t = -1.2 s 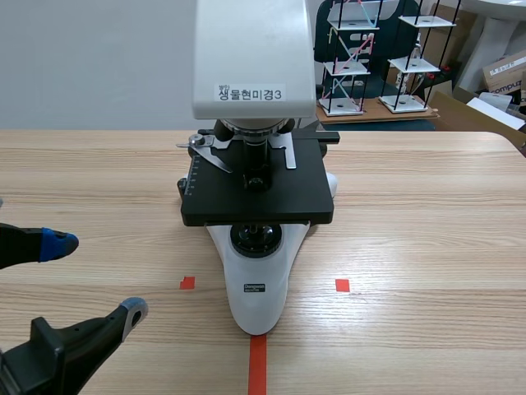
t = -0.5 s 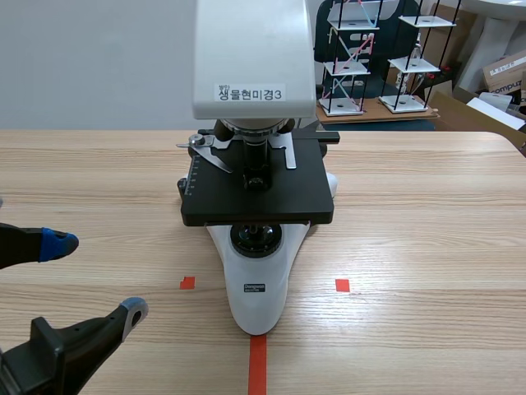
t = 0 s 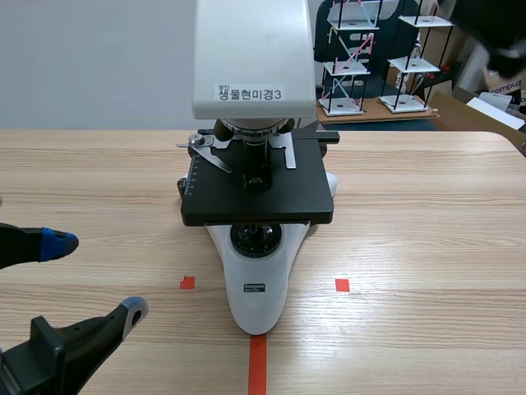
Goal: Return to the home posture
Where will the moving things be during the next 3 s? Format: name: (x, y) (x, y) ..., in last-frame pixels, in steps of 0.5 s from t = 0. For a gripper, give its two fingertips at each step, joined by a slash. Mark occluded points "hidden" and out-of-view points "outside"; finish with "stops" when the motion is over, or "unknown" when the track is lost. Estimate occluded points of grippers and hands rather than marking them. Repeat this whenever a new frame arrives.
robot's right gripper: outside (416, 235)/(474, 152) (356, 309)/(419, 202) (354, 301)/(418, 200) stops

